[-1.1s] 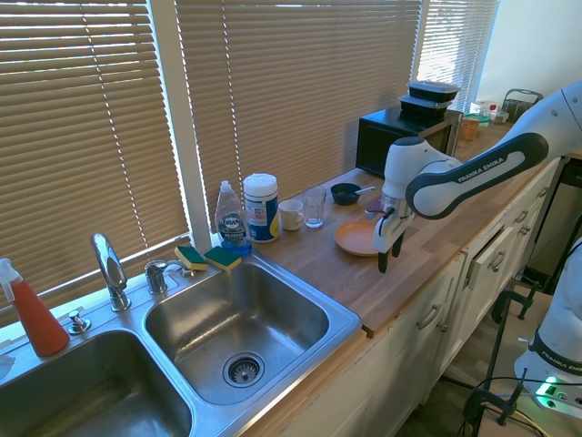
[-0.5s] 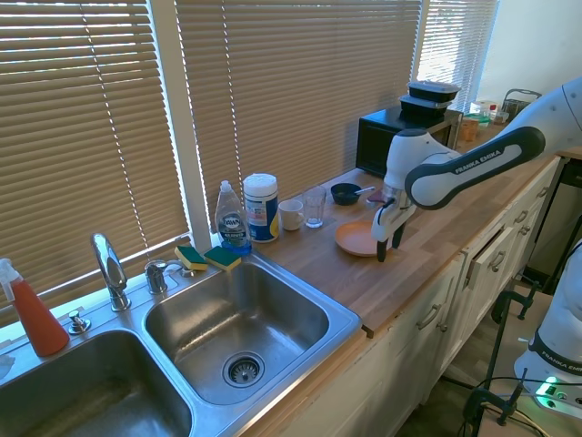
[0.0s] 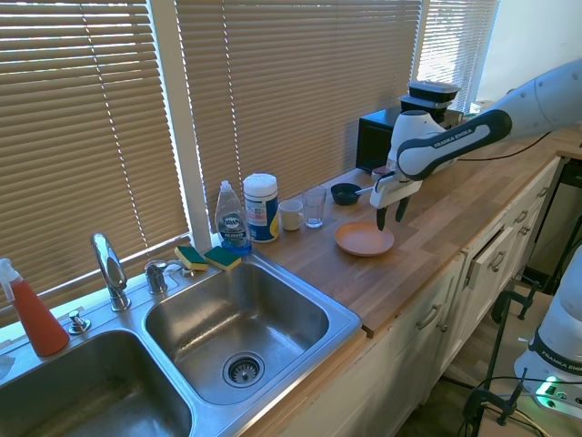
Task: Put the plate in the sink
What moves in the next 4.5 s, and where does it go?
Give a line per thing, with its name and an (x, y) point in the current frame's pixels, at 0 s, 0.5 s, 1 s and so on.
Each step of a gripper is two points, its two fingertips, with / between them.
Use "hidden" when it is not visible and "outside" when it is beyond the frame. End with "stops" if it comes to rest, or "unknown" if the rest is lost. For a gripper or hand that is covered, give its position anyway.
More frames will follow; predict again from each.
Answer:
orange plate: (364, 238) (364, 238) (364, 238) (364, 238) (362, 239) (361, 239) (346, 240) (326, 241) (296, 267) (265, 311)
gripper: (396, 223)/(380, 231) (389, 222)/(373, 228) (382, 227)/(366, 231) (380, 232)/(365, 236) (377, 234)/(369, 236) (375, 235)/(373, 235) (372, 234)/(372, 234) (353, 224)/(353, 224) (317, 247)/(317, 247) (277, 293)/(277, 293)

